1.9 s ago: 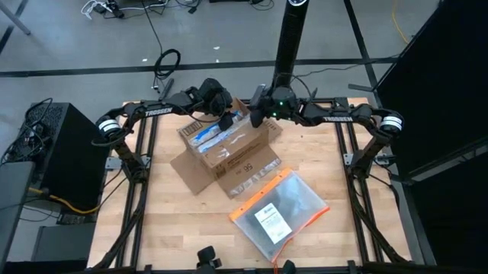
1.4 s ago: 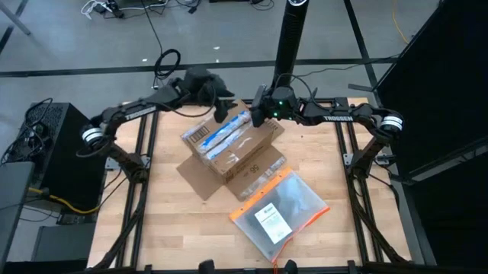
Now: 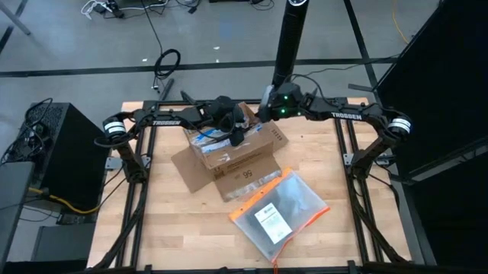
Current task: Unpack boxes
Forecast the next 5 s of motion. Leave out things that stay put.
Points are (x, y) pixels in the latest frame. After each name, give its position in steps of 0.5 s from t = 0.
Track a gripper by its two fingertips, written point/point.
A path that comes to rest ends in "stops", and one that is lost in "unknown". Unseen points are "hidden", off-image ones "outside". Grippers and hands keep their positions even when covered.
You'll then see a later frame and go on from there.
cardboard box: (230, 149) (231, 148) (234, 148) (239, 148) (241, 148) (238, 147) (237, 146) stops
gray utility knife: (265, 101) (268, 102) (272, 104) (276, 106) (278, 105) (275, 102) (273, 108) (277, 116) (274, 120) (263, 155) (260, 155)
robot's left gripper: (243, 122)/(246, 130) (241, 116)/(244, 123) (248, 125)/(251, 133) (255, 149)/(258, 155) (253, 148)/(256, 154) (248, 144)/(252, 151) (247, 144)/(251, 151) (246, 144)/(249, 150) (230, 111)/(234, 117) (216, 91)/(220, 97) (205, 107)/(208, 113)
robot's right gripper: (257, 114)/(258, 114) (259, 117)/(261, 117) (260, 120)/(261, 120) (267, 126)/(268, 126) (272, 123)/(273, 123) (269, 118)/(269, 118) (267, 127)/(268, 126) (274, 134)/(275, 134) (266, 146)/(266, 145) (261, 174)/(261, 172) (258, 148)/(259, 147)

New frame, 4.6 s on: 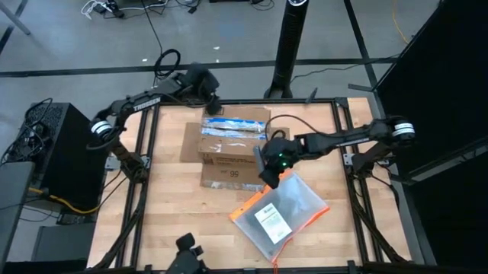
cardboard box: (234, 145) (234, 146) (233, 146) (233, 146) (236, 148) (235, 155) (226, 156) (235, 151) (242, 147) (242, 148) (237, 147)
gray utility knife: (261, 162) (261, 155) (263, 154) (265, 153) (275, 142) (266, 142) (250, 134) (263, 126) (276, 117) (280, 129) (276, 128)
robot's left gripper: (217, 91)/(220, 97) (202, 111)/(205, 116) (192, 128)/(196, 134) (198, 112)/(201, 118) (198, 125)/(199, 130) (194, 153)/(195, 159) (211, 180)/(214, 186) (229, 172)/(231, 178) (220, 144)/(221, 151) (209, 113)/(210, 118) (196, 137)/(197, 142)
robot's right gripper: (260, 175)/(260, 174) (259, 140)/(260, 139) (259, 125)/(260, 124) (262, 157)/(263, 156) (275, 157)/(276, 156) (266, 155)/(267, 154) (248, 140)/(248, 138) (268, 124)/(268, 122) (275, 127)/(276, 125) (280, 154)/(281, 153) (272, 141)/(273, 140)

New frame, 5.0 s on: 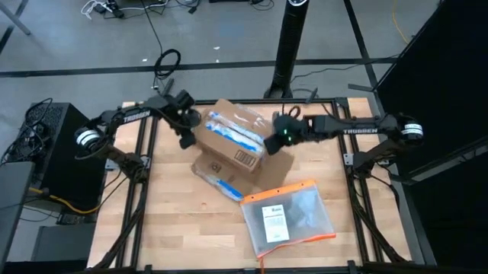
gray utility knife: (275, 128) (282, 113) (276, 127) (268, 148) (275, 139) (280, 127) (281, 120) stops
robot's left gripper: (195, 139)/(197, 144) (198, 135)/(200, 141) (234, 114)/(235, 118) (224, 103)/(224, 104) (205, 107)/(205, 107) (232, 106)/(232, 106) (258, 113)/(258, 113) (257, 116)/(257, 116) (256, 111)/(256, 111) (258, 127)/(258, 127) (258, 133)/(258, 134)
robot's right gripper: (272, 139)/(273, 138) (279, 120)/(281, 119) (275, 124)/(277, 124) (261, 159)/(263, 158) (270, 144)/(271, 142) (277, 124)/(279, 124) (277, 116)/(279, 116) (272, 114)/(274, 114) (269, 116)/(271, 116) (269, 118)/(270, 118) (270, 122)/(272, 122)

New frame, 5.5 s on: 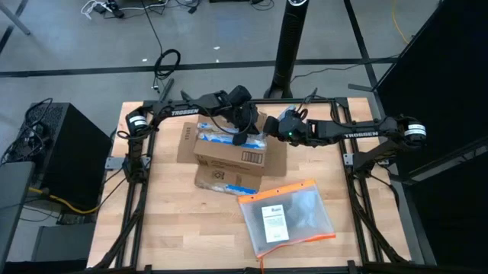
gray utility knife: (280, 118) (279, 117) (278, 117) (278, 117) (278, 120) (277, 119) (276, 118) (274, 118) (272, 118) (270, 137) (275, 120)
robot's left gripper: (258, 132)/(258, 132) (249, 124)/(249, 124) (249, 153)/(249, 153) (258, 167)/(258, 167) (260, 164)/(260, 164) (259, 165)/(259, 165) (254, 164)/(254, 164) (252, 164)/(252, 164) (243, 156)/(243, 156) (237, 153)/(237, 153) (238, 150)/(238, 150)
robot's right gripper: (266, 130)/(268, 131) (266, 132)/(267, 133) (266, 128)/(267, 129) (266, 127)/(268, 127) (265, 134)/(266, 134) (264, 137)/(265, 137) (264, 136)/(266, 137) (264, 138)/(265, 138) (264, 139)/(265, 139) (266, 146)/(267, 146) (270, 138)/(270, 138)

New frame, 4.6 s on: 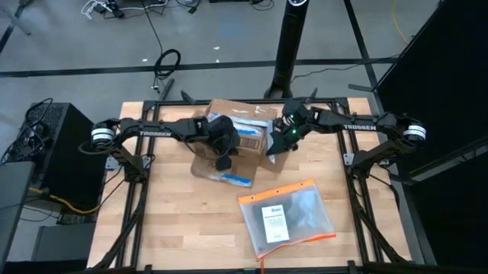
cardboard box: (237, 141) (239, 142) (237, 146) (236, 146) (236, 146) (236, 146) (238, 147) (244, 150) (244, 144) (253, 126) (264, 146)
gray utility knife: (270, 142) (277, 114) (309, 136) (314, 147) (312, 152) (308, 155) stops
robot's left gripper: (237, 151)/(237, 151) (238, 149)/(238, 149) (229, 143)/(229, 143) (212, 123)/(214, 124) (203, 116)/(207, 125) (199, 121)/(206, 127) (202, 130)/(210, 135) (211, 142)/(217, 148) (216, 134)/(221, 141) (214, 131)/(219, 139) (217, 125)/(221, 133)
robot's right gripper: (267, 152)/(268, 153) (271, 134)/(272, 134) (310, 148)/(312, 147) (317, 160)/(320, 159) (317, 164)/(321, 162) (300, 161)/(308, 155) (282, 159)/(290, 153) (272, 161)/(278, 153) (266, 151)/(270, 142) (263, 136)/(264, 135) (261, 143)/(261, 143)

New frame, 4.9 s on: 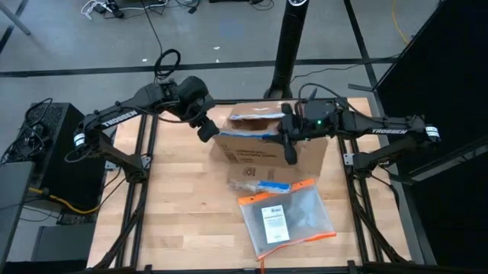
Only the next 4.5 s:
cardboard box: (266, 145) (254, 146) (240, 137) (235, 145) (230, 145) (228, 145) (226, 146) (227, 144) (233, 136) (246, 139)
robot's left gripper: (215, 125)/(220, 132) (225, 116)/(229, 124) (221, 118)/(224, 126) (220, 129)/(222, 138) (218, 151)/(221, 160) (221, 149)/(224, 157) (228, 151)/(230, 161) (228, 153)/(231, 162) (222, 122)/(229, 128) (223, 121)/(229, 129)
robot's right gripper: (262, 138)/(262, 138) (263, 148)/(263, 148) (260, 152)/(260, 151) (256, 160)/(255, 159) (250, 160)/(249, 156) (248, 149)/(249, 137) (249, 127)/(249, 115) (249, 115)/(250, 110) (264, 94)/(264, 94) (276, 99)/(276, 99)

